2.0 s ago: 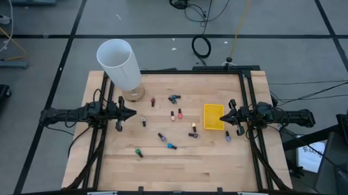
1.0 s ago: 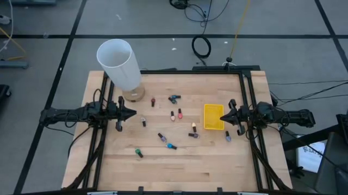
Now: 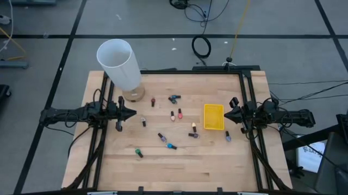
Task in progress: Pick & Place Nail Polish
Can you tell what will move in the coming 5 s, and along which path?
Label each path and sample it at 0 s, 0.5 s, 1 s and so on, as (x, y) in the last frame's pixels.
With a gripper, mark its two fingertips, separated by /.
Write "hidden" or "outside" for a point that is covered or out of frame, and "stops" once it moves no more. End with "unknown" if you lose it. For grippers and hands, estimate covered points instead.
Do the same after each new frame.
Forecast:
robot's right gripper: (223, 117)/(223, 117) (222, 118)/(222, 118) (220, 119)/(220, 119) (220, 120)/(220, 120) (225, 130)/(225, 130) (222, 131)/(222, 131) (222, 130)/(222, 130) (222, 128)/(219, 122) (221, 136)/(224, 131) (227, 138)/(231, 134) (226, 139)/(230, 136)

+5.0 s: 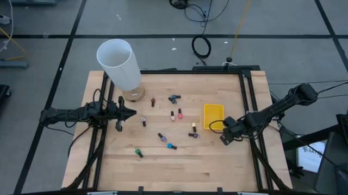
robot's right gripper: (226, 139)/(230, 136) (227, 143)/(230, 140) (229, 141)/(231, 139) (228, 143)/(230, 141) (227, 144)/(228, 143) (219, 143)/(219, 141) (223, 156)/(220, 152) (210, 150)/(209, 137) (227, 150)/(229, 141) (228, 149)/(230, 141) (227, 146)/(228, 143)

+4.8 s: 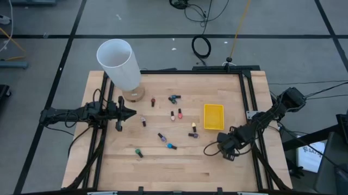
blue-gray nail polish bottle: hidden hidden (221, 142) (218, 141) (213, 137) (210, 128) (212, 117) (213, 113) (212, 115) (212, 120) hidden
robot's right gripper: (227, 147)/(229, 141) (227, 146)/(228, 143) (223, 145)/(224, 142) (220, 146)/(220, 143) (215, 143)/(215, 140) (209, 133)/(210, 130) (212, 118)/(214, 116) (214, 115)/(215, 113) (213, 115)/(215, 112) (208, 116)/(210, 112) (204, 129)/(203, 124)

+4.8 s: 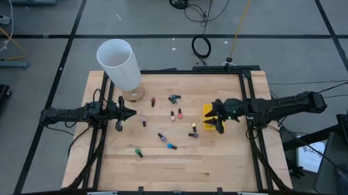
robot's left gripper: (137, 112)/(137, 113) (137, 112)/(137, 113) (136, 111)/(136, 112) (135, 110)/(135, 111) (139, 116)/(139, 117) (149, 139)/(146, 146) (144, 160)/(139, 166) (144, 154)/(140, 159) (141, 150)/(137, 156) (142, 144)/(140, 150) (141, 143)/(140, 149)
robot's right gripper: (204, 122)/(204, 117) (207, 139)/(205, 135) (213, 139)/(213, 138) (214, 131)/(214, 131) (213, 128)/(213, 128) stops

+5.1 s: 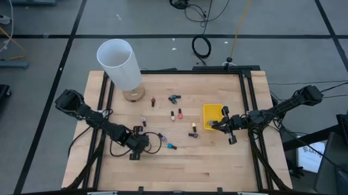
green nail polish bottle: hidden hidden hidden (165, 119) (177, 115) (192, 110) (199, 107) stops
robot's left gripper: (140, 144)/(140, 148) (140, 145)/(140, 146) (149, 140)/(149, 141) (166, 124)/(166, 126) (178, 108)/(178, 110) (198, 109)/(198, 111) (202, 107)/(202, 108) (202, 107)/(202, 108) (202, 107)/(202, 109) (202, 106)/(202, 110) (201, 97)/(203, 110)
robot's right gripper: (212, 127)/(212, 127) (212, 127)/(212, 127) (212, 127)/(212, 127) (212, 124)/(212, 124) (209, 115)/(209, 115) (204, 112)/(205, 106) (199, 113)/(200, 105) (194, 114)/(195, 105) (193, 112)/(194, 106) stops

